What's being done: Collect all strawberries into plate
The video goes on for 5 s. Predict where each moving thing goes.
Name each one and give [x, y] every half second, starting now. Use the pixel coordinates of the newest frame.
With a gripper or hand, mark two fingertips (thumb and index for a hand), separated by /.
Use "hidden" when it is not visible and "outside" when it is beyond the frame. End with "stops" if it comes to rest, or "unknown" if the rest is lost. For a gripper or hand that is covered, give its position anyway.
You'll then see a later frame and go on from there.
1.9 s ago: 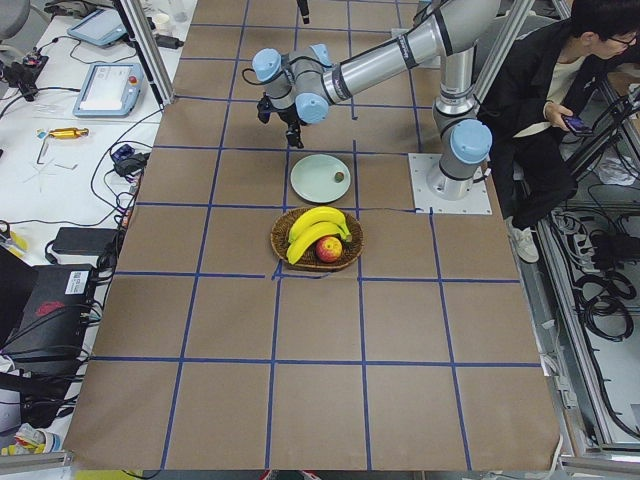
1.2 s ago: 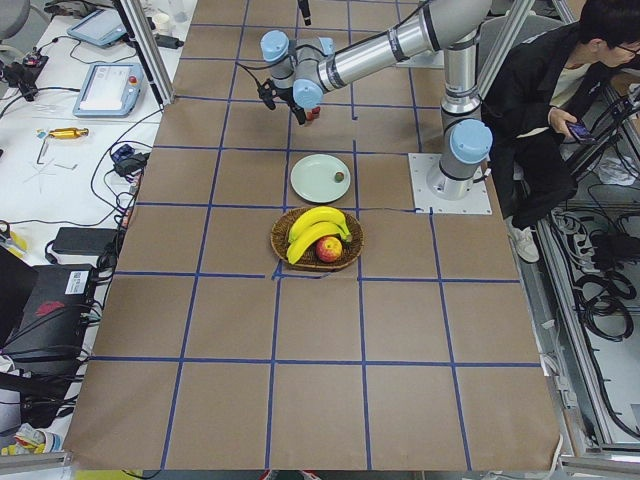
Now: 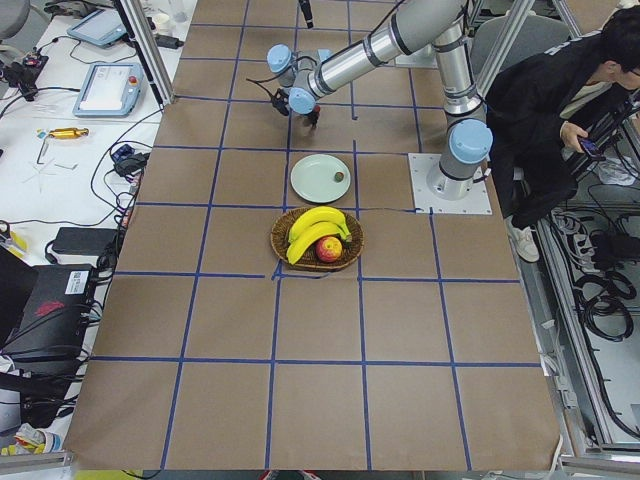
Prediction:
small red strawberry: [310, 116] [307, 121] [304, 127] [303, 136] [314, 158] [323, 175] stops
hand on the left: [587, 135]/[583, 151] [592, 139]/[588, 155] [597, 142]/[592, 159] [601, 144]/[596, 161] [601, 142]/[596, 159] [597, 136]/[593, 153] [584, 121]/[580, 138] [576, 114]/[574, 130] [572, 110]/[570, 127] [568, 107]/[566, 123] [559, 94]/[559, 111]
robot's left gripper: [316, 124]/[305, 111] [312, 121]/[308, 116] [305, 124]/[303, 119] [309, 145]/[308, 139] [319, 171]/[321, 165] [324, 181]/[327, 171] [310, 172]/[316, 154] [307, 141]/[306, 123] [310, 121]/[302, 102] [316, 116]/[306, 99] [321, 115]/[310, 100]

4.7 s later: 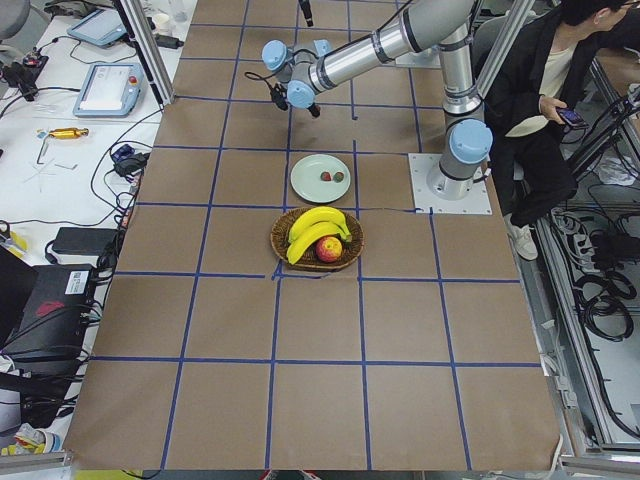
small red strawberry: hidden hidden [316, 111] [311, 114] [311, 127] [314, 144] [314, 161] [302, 174] stops
hand on the left: [566, 105]/[565, 122] [555, 87]/[554, 103] [544, 70]/[544, 85] [539, 68]/[540, 83] [543, 71]/[544, 86] [551, 76]/[552, 91] [558, 80]/[559, 95] stops
hand on the right: outside outside [602, 34]/[613, 38] [547, 116]/[560, 123] [535, 147]/[547, 155] [543, 155]/[552, 161] [550, 162]/[556, 167] stops
robot's left gripper: [319, 115]/[308, 100] [321, 116]/[310, 101] [319, 116]/[311, 106] [315, 115]/[311, 109] [308, 130]/[306, 124] [312, 153]/[313, 147] [318, 163]/[320, 156] [309, 161]/[315, 143] [294, 138]/[298, 121] [291, 111]/[295, 94] [297, 105]/[297, 87]
robot's right gripper: [311, 28]/[308, 15] [312, 29]/[309, 16] [313, 31]/[310, 18] [313, 31]/[310, 18] [313, 31]/[309, 17] [313, 31]/[309, 18] [313, 31]/[309, 18] [308, 24]/[305, 11] [304, 18]/[302, 4] [299, 9]/outside [295, 4]/outside

